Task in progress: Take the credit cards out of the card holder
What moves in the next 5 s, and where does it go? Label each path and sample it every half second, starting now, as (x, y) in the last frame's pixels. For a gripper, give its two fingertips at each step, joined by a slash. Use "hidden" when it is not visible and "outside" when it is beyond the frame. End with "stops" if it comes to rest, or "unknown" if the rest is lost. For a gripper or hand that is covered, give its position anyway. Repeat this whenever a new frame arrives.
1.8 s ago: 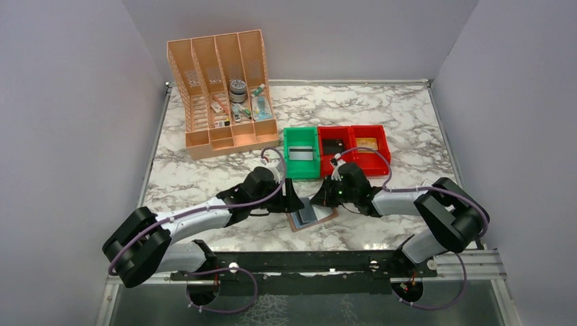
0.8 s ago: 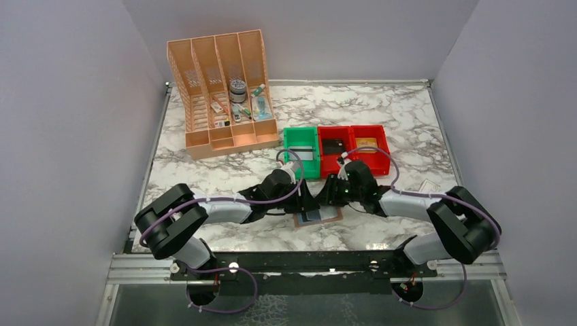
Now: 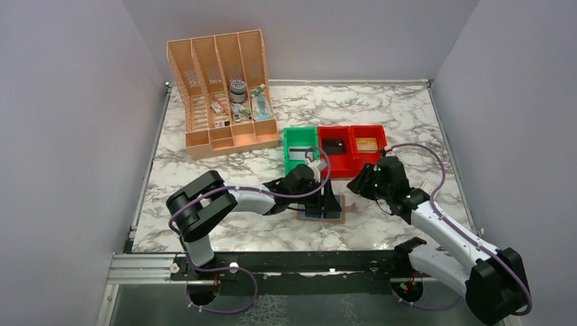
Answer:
robot's left gripper: (331, 208)/(341, 209) (322, 206)/(333, 206) (326, 203)/(337, 205) (324, 204)/(335, 205) (323, 203)/(334, 205) (325, 204)/(336, 204) (325, 204)/(332, 203) (323, 204)/(327, 204) (324, 204)/(324, 204) (322, 205)/(322, 205) (318, 208)/(318, 208)
robot's right gripper: (349, 185)/(355, 187) (334, 196)/(336, 197) (337, 206)/(338, 207) (341, 205)/(343, 205) (340, 205)/(340, 205) (339, 206)/(339, 206) (338, 206)/(338, 206) stops

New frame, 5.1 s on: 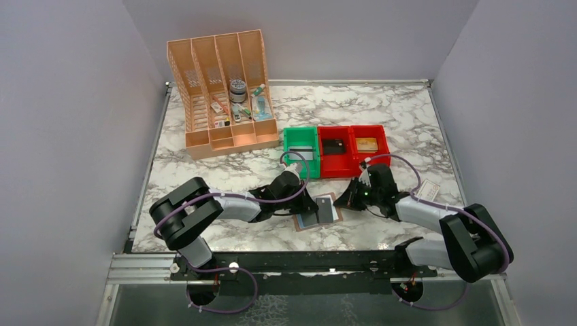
black credit card: (325, 211) (325, 212) (322, 211) (319, 211) (317, 211) (315, 211) (315, 211) (314, 210) (308, 204) (301, 195) (296, 189)
robot's left gripper: (318, 208)/(318, 208) (318, 208)/(318, 208) (314, 206)/(314, 206) (313, 206)/(313, 206) (313, 206)/(314, 206) (313, 210)/(317, 209) (315, 210)/(317, 209) (315, 210)/(315, 210) (308, 205)/(308, 205) (300, 197)/(300, 197) (293, 190)/(293, 190)
robot's right gripper: (334, 204)/(334, 204) (329, 210)/(330, 211) (329, 211)/(329, 211) (327, 207)/(328, 207) (324, 211)/(326, 212) (324, 212)/(325, 212) (324, 211)/(325, 211) (325, 211)/(325, 211) (326, 207)/(327, 208) (323, 198)/(325, 198) (315, 209)/(317, 209)

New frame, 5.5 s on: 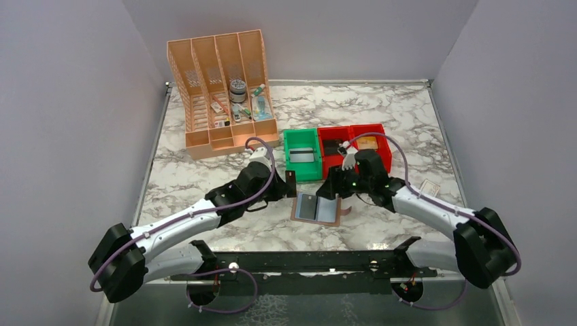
black credit card: (290, 184) (298, 184) (312, 185) (317, 184) (320, 185) (322, 187) (323, 177) (339, 156) (346, 148) (336, 149) hidden
robot's left gripper: (290, 187)/(290, 187) (296, 187)/(296, 187) (308, 188)/(308, 188) (314, 188)/(314, 188) (316, 189)/(316, 189) (317, 190)/(317, 190) (308, 189)/(317, 190) (290, 195)/(307, 192) (281, 196)/(301, 194) (279, 192)/(298, 191) (276, 193)/(296, 192)
robot's right gripper: (317, 193)/(327, 190) (333, 171)/(343, 170) (324, 184)/(327, 181) (324, 184)/(324, 184) (325, 186)/(325, 186) (326, 188)/(326, 188) (326, 177)/(326, 177) (344, 156)/(344, 156) (345, 147)/(345, 147) (338, 142)/(338, 142) (336, 137)/(336, 137)

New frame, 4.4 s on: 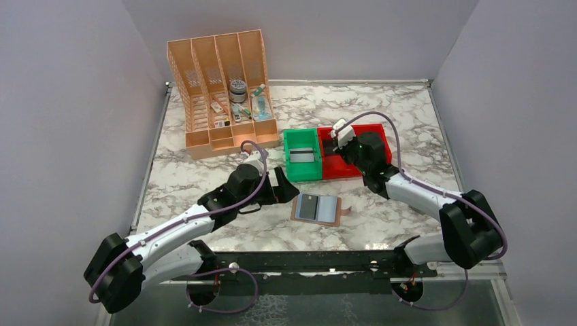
robot's right gripper: (338, 142)/(338, 142) (336, 138)/(336, 138) (337, 141)/(337, 141) (332, 143)/(333, 142) (331, 148)/(333, 144) (329, 139)/(332, 137) (329, 164)/(329, 164) (328, 156)/(328, 156) (328, 153)/(329, 153) (328, 155)/(335, 154) (323, 185)/(329, 186)

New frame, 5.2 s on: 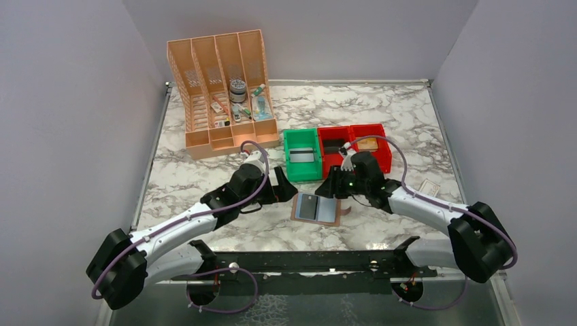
robot's left gripper: (277, 192)/(297, 190) (280, 196)/(300, 194) (285, 199)/(302, 198) (292, 202)/(307, 201) (299, 201)/(314, 202) (295, 205)/(309, 208) (297, 206)/(306, 208) (299, 208)/(303, 209) stops
robot's right gripper: (316, 192)/(321, 192) (314, 201)/(318, 201) (314, 204)/(317, 205) (315, 204)/(315, 204) (315, 204)/(315, 204) (316, 205)/(316, 205) (317, 206)/(317, 206) (315, 206)/(317, 206) (320, 205)/(320, 205) stops

